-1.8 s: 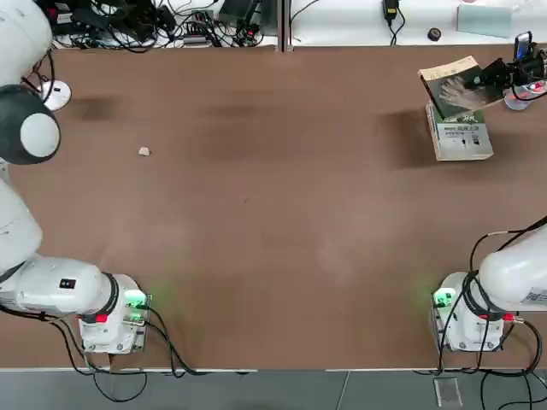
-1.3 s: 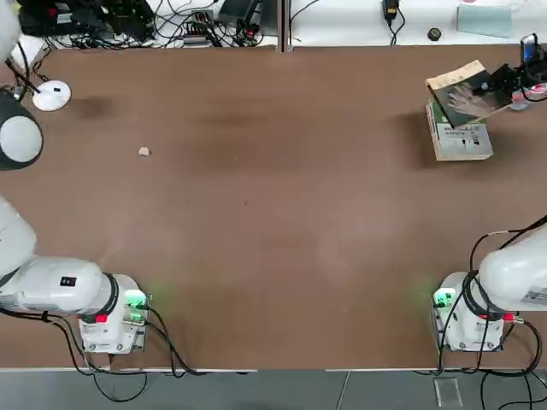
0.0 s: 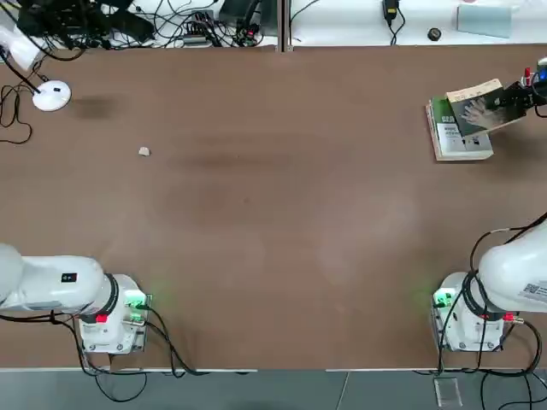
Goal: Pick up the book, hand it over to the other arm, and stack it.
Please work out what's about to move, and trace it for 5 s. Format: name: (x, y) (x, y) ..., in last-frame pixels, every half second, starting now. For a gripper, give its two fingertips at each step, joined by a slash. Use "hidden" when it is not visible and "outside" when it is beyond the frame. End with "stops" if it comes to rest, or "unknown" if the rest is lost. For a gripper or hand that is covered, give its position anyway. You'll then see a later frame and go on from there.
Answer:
dark book with hand on cover: (485, 108) (480, 108) (474, 111) (474, 114) (473, 116) (471, 118) (470, 118) (469, 119) (468, 120) stops
left gripper: (62, 50)/(100, 49) (57, 61)/(97, 61) (54, 68)/(93, 68) (50, 71)/(89, 72) stops
right gripper: (486, 105)/(490, 109) (482, 106)/(485, 110) (479, 108)/(482, 113) (479, 112)/(482, 116) (476, 113)/(480, 117) (475, 114)/(479, 118) (475, 115)/(479, 119) (476, 115)/(479, 120) (476, 115)/(480, 120) (476, 114)/(482, 124) (479, 111)/(487, 126)

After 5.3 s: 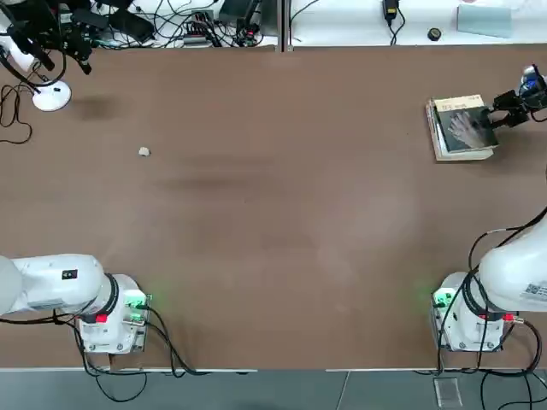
left gripper: (50, 70)/(88, 73) (50, 70)/(88, 73) (50, 70)/(88, 73) (50, 69)/(88, 73) (46, 58)/(84, 62) (44, 47)/(82, 52) (43, 42)/(81, 47) (43, 40)/(80, 45) (41, 36)/(79, 41) (39, 32)/(77, 38) (38, 31)/(76, 36)
right gripper: (482, 112)/(491, 127) (488, 111)/(498, 125) (488, 105)/(499, 119) (485, 88)/(502, 97) (469, 83)/(491, 85) (464, 70)/(489, 68) (471, 52)/(501, 48) (487, 29)/(522, 27) (491, 24)/(529, 23) (493, 24)/(531, 23) (489, 26)/(526, 26)

